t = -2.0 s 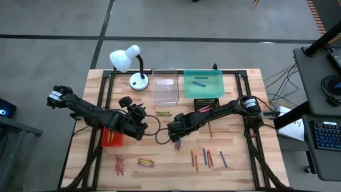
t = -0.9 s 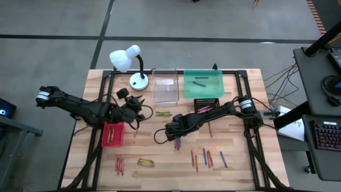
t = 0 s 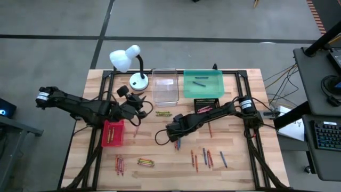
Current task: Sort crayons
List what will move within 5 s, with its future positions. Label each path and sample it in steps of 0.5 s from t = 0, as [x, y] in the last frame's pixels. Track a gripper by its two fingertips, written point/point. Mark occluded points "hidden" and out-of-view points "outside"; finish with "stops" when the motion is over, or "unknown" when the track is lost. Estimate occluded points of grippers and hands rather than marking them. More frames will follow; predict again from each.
robot's left gripper: [144, 93]/[146, 95] [146, 101]/[147, 103] [147, 107]/[149, 109] [151, 110]/[152, 113] [154, 109]/[155, 111] [153, 104]/[154, 106] [155, 112]/[156, 115] [153, 123]/[153, 127] stops

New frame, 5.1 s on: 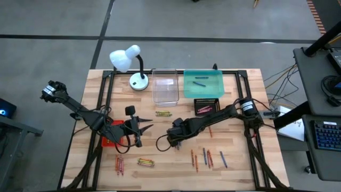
blue crayon: [180, 140] [184, 138] [186, 136] [187, 135] hidden hidden [203, 77] [202, 80] hidden hidden hidden
robot's left gripper: [152, 121]/[153, 124] [152, 121]/[153, 124] [152, 121]/[153, 124] [152, 119]/[153, 122] [147, 113]/[148, 116] [145, 97]/[146, 100] [141, 90]/[143, 93] [142, 90]/[144, 93] [151, 96]/[152, 99] [142, 110]/[144, 112] [141, 117]/[143, 120]
robot's right gripper: [179, 136]/[181, 135] [182, 134]/[184, 133] [185, 132]/[187, 131] [186, 132]/[186, 132] [179, 116]/[180, 116] [167, 91]/[167, 91] [200, 76]/[200, 76] [199, 77]/[200, 75] [192, 79]/[193, 77] [187, 94]/[188, 92] [189, 97]/[190, 95]

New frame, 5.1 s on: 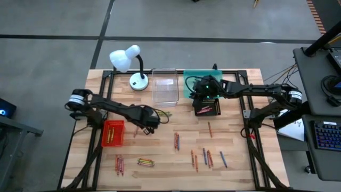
pink crayon: [136, 130] [136, 130] [136, 130] [151, 119] [163, 110] [166, 110] [170, 110] hidden hidden hidden [205, 109]
robot's left gripper: [140, 118]/[142, 121] [135, 124]/[138, 127] [137, 126]/[139, 128] [143, 124]/[143, 124] [165, 108]/[165, 108] [168, 108]/[168, 108] [173, 107]/[173, 107] [173, 105]/[174, 108] [168, 100]/[169, 104] [167, 100]/[169, 104] [164, 105]/[166, 109]
robot's right gripper: [189, 97]/[190, 95] [189, 97]/[190, 95] [189, 97]/[190, 95] [188, 100]/[188, 98] [178, 105]/[178, 103] [171, 113]/[170, 108] [171, 113]/[170, 108] [171, 111]/[171, 111] [206, 105]/[206, 105] [208, 106]/[208, 104] [198, 101]/[199, 99]

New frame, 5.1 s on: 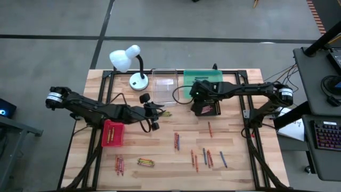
yellow crayon: [163, 115] [163, 115] [163, 115] [163, 115] [163, 115] [163, 115] [163, 115] [164, 116] [158, 118] [155, 118] hidden
robot's left gripper: [164, 106]/[166, 110] [160, 109]/[162, 114] [157, 111]/[159, 116] [161, 114]/[162, 119] [160, 114]/[161, 119] [159, 115]/[160, 119] [160, 118]/[160, 120] [159, 121]/[159, 121] [159, 125]/[159, 125] [148, 121]/[148, 121] [112, 137]/[112, 137]
robot's right gripper: [194, 99]/[195, 97] [182, 96]/[183, 94] [182, 98]/[182, 96] [181, 98]/[182, 96] [182, 98]/[182, 97] [182, 99]/[182, 97] [181, 99]/[182, 97] [181, 99]/[182, 97] [181, 99]/[182, 97] [184, 100]/[184, 98] [186, 102]/[186, 101]

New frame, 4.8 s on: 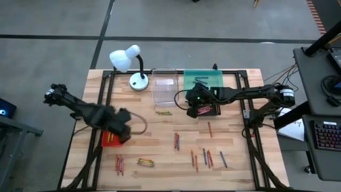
robot's left gripper: [123, 127]/[123, 127] [107, 138]/[107, 138] [106, 135]/[109, 136] [114, 134]/[117, 137] [135, 129]/[138, 132] [143, 114]/[146, 117] [137, 97]/[138, 98] [128, 88]/[129, 89] [131, 90]/[131, 91] [137, 95]/[138, 96] [141, 94]/[141, 96]
robot's right gripper: [186, 102]/[186, 100] [185, 105]/[186, 104] [184, 114]/[185, 112] [191, 126]/[192, 124] [200, 140]/[200, 138] [190, 132]/[191, 130] [194, 113]/[194, 112] [210, 120]/[211, 119] [209, 126]/[211, 126] [211, 128]/[214, 126] [208, 129]/[211, 126]

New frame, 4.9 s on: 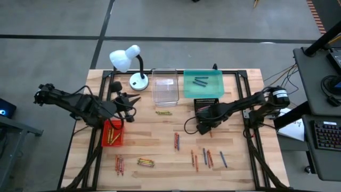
orange crayon: [210, 130] [209, 130] hidden [174, 103] [171, 93] [166, 76] hidden hidden hidden hidden hidden
robot's left gripper: [140, 95]/[140, 96] [145, 97]/[146, 99] [150, 99]/[150, 100] [150, 99]/[151, 101] [151, 99]/[151, 100] [151, 95]/[152, 96] [151, 97]/[152, 99] stops
robot's right gripper: [207, 128]/[211, 126] [209, 130]/[211, 128] [203, 125]/[203, 125] [179, 110]/[179, 109] [168, 87]/[168, 87] [166, 79]/[166, 79] [164, 80]/[164, 79] [161, 78]/[161, 78] [161, 77]/[161, 76] [163, 77]/[163, 77] [163, 79]/[164, 76]

